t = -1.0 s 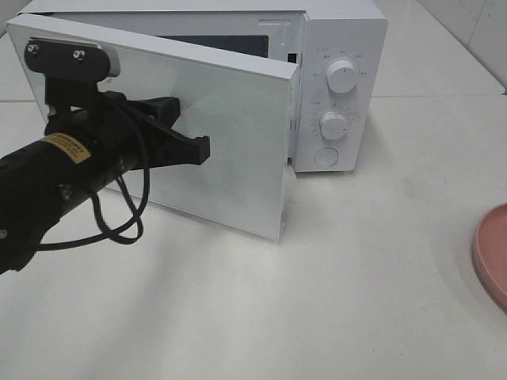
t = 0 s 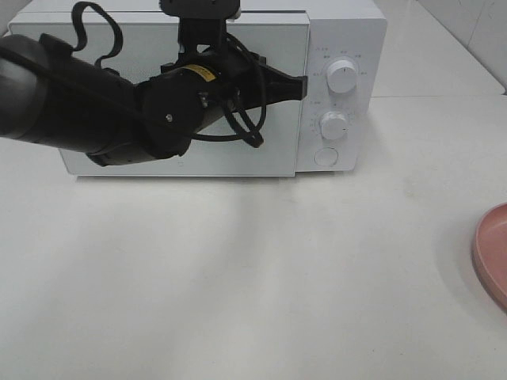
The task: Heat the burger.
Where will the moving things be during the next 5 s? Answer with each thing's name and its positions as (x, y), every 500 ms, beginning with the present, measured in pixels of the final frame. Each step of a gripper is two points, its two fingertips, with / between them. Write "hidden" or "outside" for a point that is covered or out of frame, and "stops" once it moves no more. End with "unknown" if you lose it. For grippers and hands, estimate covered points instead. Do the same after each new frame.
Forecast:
black robot gripper: (304, 88)/(268, 67) (325, 99)/(290, 76) (327, 128)/(302, 103) (304, 153)/(282, 128) (183, 161)/(129, 142) (111, 165)/(38, 151) outside outside outside outside outside

